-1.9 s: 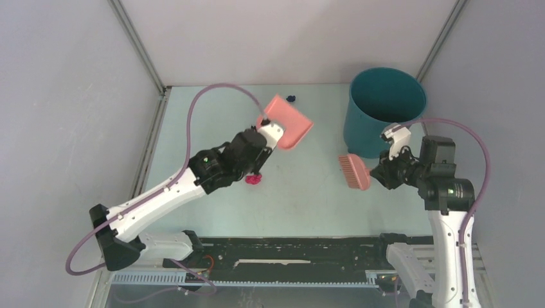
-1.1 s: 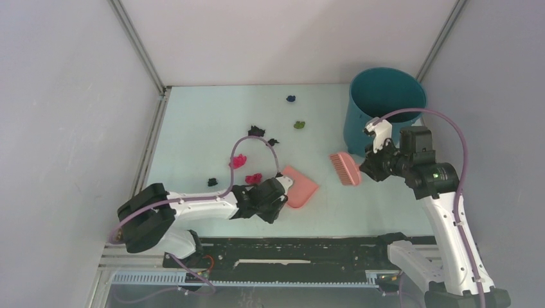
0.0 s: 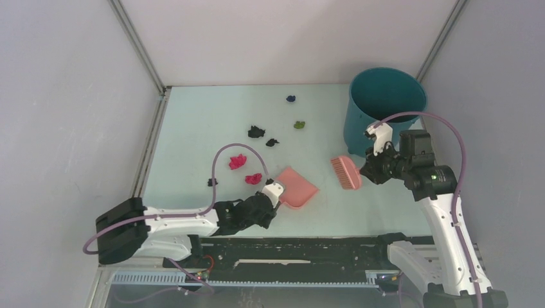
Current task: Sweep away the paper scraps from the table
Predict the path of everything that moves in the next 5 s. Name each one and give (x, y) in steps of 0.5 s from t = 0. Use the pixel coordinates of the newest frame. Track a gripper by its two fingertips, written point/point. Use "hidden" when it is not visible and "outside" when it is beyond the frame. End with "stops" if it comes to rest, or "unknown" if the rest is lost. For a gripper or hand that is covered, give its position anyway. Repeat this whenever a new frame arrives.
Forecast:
pink dustpan: (294, 189) (246, 153) (200, 151) (171, 150) (183, 149) (201, 148) (202, 147) (212, 148) (217, 147) (216, 146) (227, 157)
pink hand brush: (348, 172) (306, 159) (247, 160) (216, 165) (252, 169) (271, 164) (236, 176) (269, 183) (281, 151) (271, 138) (284, 146)
pink paper scrap: (238, 161) hidden hidden (240, 160) (252, 158) (260, 157) (260, 157) (260, 157) (260, 157) (261, 160) (272, 167)
pink paper scrap: (253, 179) (253, 179) (253, 179) (253, 179) (257, 181) (268, 188) (269, 189) (279, 185) (301, 172) stops
small black paper scrap: (212, 182) hidden hidden (218, 184) (239, 191) (243, 191) (243, 191) hidden hidden (289, 174) (294, 175)
robot's left gripper: (271, 210)/(275, 213) (238, 184)/(244, 185) (189, 181)/(194, 179) (184, 184)/(189, 181) (191, 182)/(197, 180) (206, 181)/(211, 179) (205, 181)/(210, 180) (214, 180)/(219, 179) stops
robot's right gripper: (361, 171)/(362, 170) (321, 153)/(322, 152) (231, 157)/(232, 157) (224, 152)/(226, 153) (262, 158)/(263, 159) (287, 153)/(288, 153) (247, 164)/(248, 164) (285, 175)/(286, 175) (298, 152)/(299, 153) (281, 133)/(282, 133) (307, 153)/(308, 153)

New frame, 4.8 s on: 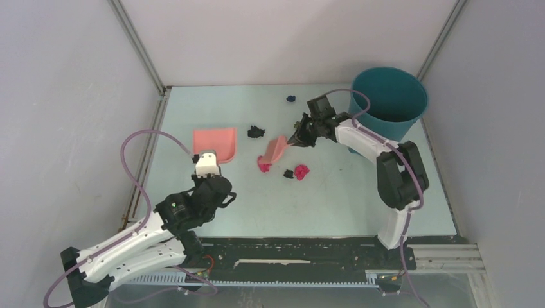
pink dustpan: (214, 146) (247, 173) (273, 195) (283, 202) (284, 194) (287, 196) (290, 203) (291, 198) (289, 187) (291, 180) (295, 181)
pink hand brush: (277, 149) (294, 140) (305, 131) (300, 135) (287, 158) (295, 167) (321, 164) (319, 164) (308, 165) (313, 156) (316, 158)
pink paper scrap: (264, 163) (284, 173) (294, 177) (295, 179) (298, 185) (300, 189) (301, 192) (300, 191) (296, 189) (298, 184) (302, 185)
pink paper scrap: (301, 172) (309, 170) (313, 169) (313, 169) (313, 169) (313, 169) (313, 169) (304, 170) (288, 172) stops
small black paper scrap: (289, 174) (301, 177) (307, 179) (308, 179) (308, 181) (308, 182) (308, 182) hidden hidden (312, 170) hidden
robot's left gripper: (214, 179)/(219, 178) (230, 187)/(235, 188) (253, 216)/(258, 218) (256, 217)/(261, 220) (261, 214)/(265, 217) (261, 214)/(265, 217) (258, 221)/(262, 225) (269, 215)/(273, 219) (265, 209)/(269, 213) (267, 205)/(271, 208) (265, 211)/(269, 214)
robot's right gripper: (290, 142)/(291, 143) (315, 147)/(316, 147) (318, 118)/(319, 117) (299, 132)/(300, 130) (286, 153)/(287, 152) (290, 143)/(291, 142) (324, 145)/(325, 144) (312, 164)/(313, 163) (310, 157)/(311, 157) (322, 144)/(323, 143) (334, 143)/(336, 142)

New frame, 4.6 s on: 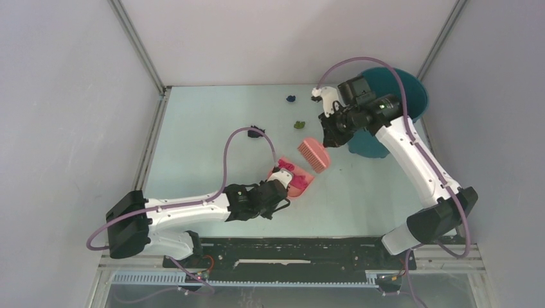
pink dustpan: (292, 178) (296, 182) (300, 186) (303, 188) (303, 181) (304, 169) (309, 139) (317, 102) (343, 73) (368, 56) (369, 55)
pink hand brush: (315, 154) (316, 159) (316, 165) (318, 169) (329, 164) (343, 159) (354, 182) (360, 195) stops
pink paper scrap: (299, 182) (303, 186) (308, 189) (311, 191) (309, 186) (310, 174) (317, 145) (327, 108) (354, 81) (376, 68) hidden
pink paper scrap: (286, 165) (289, 170) (292, 175) (293, 177) (292, 174) (293, 164) (297, 136) (302, 98) (326, 73) (353, 60) hidden
small black paper scrap: hidden hidden hidden (305, 174) (306, 173) (306, 162) (311, 131) (320, 94) (349, 68) (378, 57) hidden
robot's left gripper: (268, 204)/(273, 207) (265, 212)/(269, 216) (274, 212)/(278, 215) (279, 209)/(283, 212) (279, 205)/(283, 208) (278, 200)/(282, 203) (287, 178)/(292, 181) (294, 134)/(299, 137) (320, 104)/(325, 107) (337, 83)/(341, 87) (335, 72)/(336, 76)
robot's right gripper: (326, 144)/(327, 143) (334, 141)/(336, 140) (328, 145)/(329, 144) (320, 159)/(321, 158) (330, 155)/(331, 154) (347, 150)/(348, 149) (366, 172)/(367, 171) (368, 187)/(369, 186) stops

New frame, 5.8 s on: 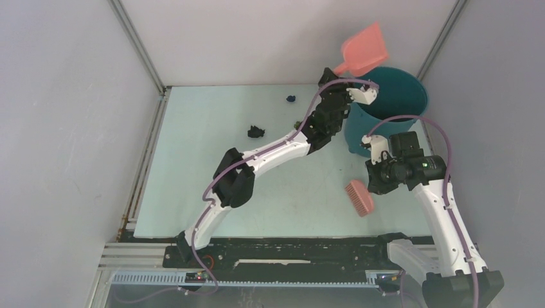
pink dustpan: (363, 52) (322, 90) (283, 157) (285, 187) (287, 189) (287, 187) (273, 175) (226, 152) (204, 147) (208, 148) (212, 148)
pink hand brush: (361, 197) (353, 189) (344, 179) (346, 174) (347, 174) (347, 177) (335, 165) (290, 128) (240, 134) (261, 134) (281, 134)
large black paper scrap: (255, 132) (255, 132) (255, 132) (255, 132) (255, 132) (255, 132) (255, 132) (255, 132) (256, 132) (263, 141) (271, 150)
robot's left gripper: (328, 70)/(330, 74) (261, 96)/(267, 98) (252, 183)/(257, 186) (262, 214)/(267, 217) (258, 211)/(266, 216) (262, 210)/(268, 214) (263, 200)/(268, 203) (219, 182)/(224, 182) (203, 178)/(209, 177) (207, 178)/(212, 178) (210, 177)/(215, 177)
robot's right gripper: (370, 189)/(372, 188) (356, 177)/(357, 176) (347, 169)/(348, 168) (353, 165)/(354, 164) (352, 168)/(353, 167) (353, 168)/(354, 167) (351, 168)/(352, 167) (298, 118)/(299, 117) (255, 122)/(256, 123) (278, 115)/(279, 116) (300, 128)/(301, 129)

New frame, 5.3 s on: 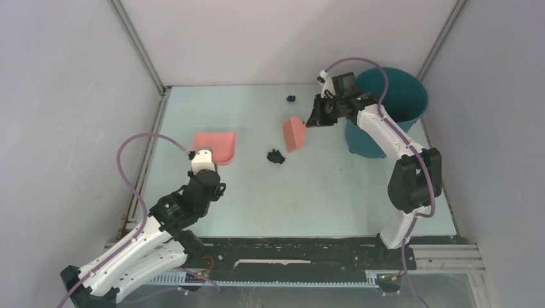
pink dustpan: (215, 149) (227, 155) (235, 159) (237, 160) (238, 160) (237, 158) (249, 169) (264, 183) (278, 197) (288, 206) (291, 201)
pink hand brush: (295, 134) (304, 82) hidden hidden (287, 126) (275, 134) (291, 138) (310, 140) (328, 143) (321, 168) (311, 165)
large black paper scrap: (276, 157) (276, 157) (276, 157) (276, 157) (276, 157) (276, 157) (284, 166) (293, 176) (303, 187) (303, 188) (294, 191)
blue paper scrap: (290, 99) (290, 99) hidden hidden (298, 151) (298, 151) (300, 151) (303, 151) (306, 151) (306, 151) hidden
green paper scrap: hidden (299, 125) (299, 125) hidden (309, 158) (309, 158) (309, 158) (309, 158) (309, 158) (306, 162) (312, 169)
robot's left gripper: (212, 178)/(217, 177) (222, 183)/(227, 184) (225, 184)/(230, 185) (226, 185)/(231, 186) (227, 185)/(232, 185) (225, 183)/(231, 184) (227, 185)/(232, 186) (236, 192)/(241, 193) (255, 210)/(259, 212) (260, 220)/(264, 223) (266, 217)/(270, 221)
robot's right gripper: (308, 125)/(309, 125) (304, 80)/(305, 78) (296, 96)/(296, 95) (300, 132)/(300, 131) (299, 122)/(300, 121) (286, 125)/(287, 125) (303, 139)/(305, 140) (325, 143)/(326, 143) (334, 137)/(335, 136) (323, 163)/(324, 162) (307, 180)/(308, 178)

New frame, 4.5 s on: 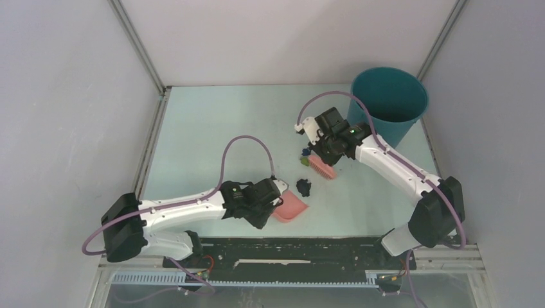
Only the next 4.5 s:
pink dustpan: (287, 206) (291, 201) (290, 197) (290, 197) (290, 196) (291, 195) (294, 196) (297, 199) (301, 198) (304, 197)
pink hand brush: (323, 166) (311, 166) (312, 146) (297, 154) (281, 168) (295, 158) (306, 158) (312, 168) (304, 179) (305, 166)
large black paper scrap: (303, 187) (294, 191) (286, 190) (285, 190) (287, 197) (294, 201) (297, 202) (299, 205) stops
blue paper scrap: (306, 151) hidden (304, 153) (294, 166) hidden hidden hidden hidden hidden hidden
green paper scrap: (306, 161) (312, 169) (318, 171) (318, 171) (318, 171) (318, 171) (315, 174) (311, 179) hidden (299, 197)
robot's left gripper: (260, 220)/(264, 223) (265, 218)/(269, 221) (265, 216)/(269, 219) (264, 217)/(268, 219) (265, 217)/(269, 220) (267, 216)/(271, 218) (268, 218)/(272, 221) (269, 220)/(273, 223) (272, 219)/(276, 222) (277, 218)/(281, 221)
robot's right gripper: (325, 161)/(326, 160) (307, 180)/(308, 179) (321, 133)/(322, 132) (309, 132)/(310, 131) (287, 165)/(288, 164) (300, 155)/(301, 154) (329, 136)/(330, 134) (316, 160)/(317, 159) (305, 171)/(305, 170) (313, 155)/(314, 154)

